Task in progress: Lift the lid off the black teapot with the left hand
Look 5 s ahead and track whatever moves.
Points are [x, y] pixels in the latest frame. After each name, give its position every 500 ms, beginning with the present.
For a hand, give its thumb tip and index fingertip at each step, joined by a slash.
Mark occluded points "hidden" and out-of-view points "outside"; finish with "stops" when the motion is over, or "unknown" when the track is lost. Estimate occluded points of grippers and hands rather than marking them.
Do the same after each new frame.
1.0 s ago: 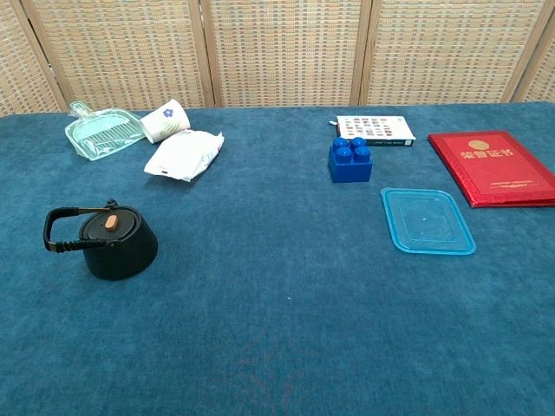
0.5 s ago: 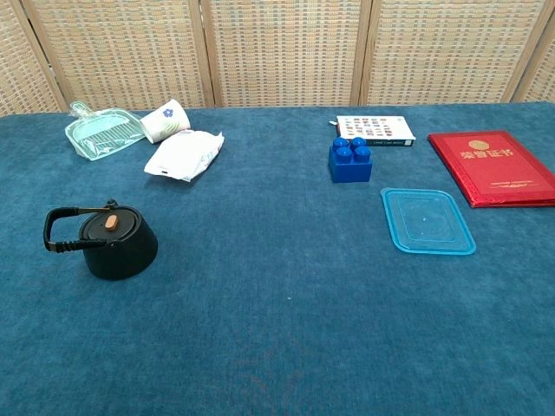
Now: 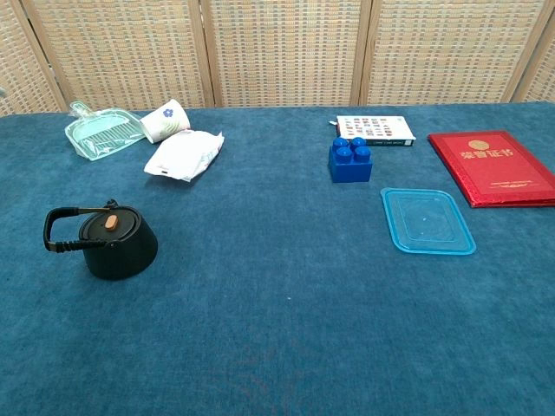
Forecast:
black teapot: [110, 242] [110, 242] [120, 248] [123, 267] stops
black teapot lid with orange knob: [112, 225] [112, 225] [121, 231] [121, 249] [121, 249] [121, 249] [121, 249] [121, 249] [121, 249] [108, 194] [74, 205]
left robot hand: outside [68, 199]/[94, 120] [92, 218]/[127, 142] [79, 257]/[135, 167] [48, 231]/[114, 136] [84, 243]/[115, 209] [103, 247]/[121, 229] [118, 250]/[132, 239] [122, 250]/[129, 243] [108, 192]/[114, 183] [75, 204]/[80, 196]

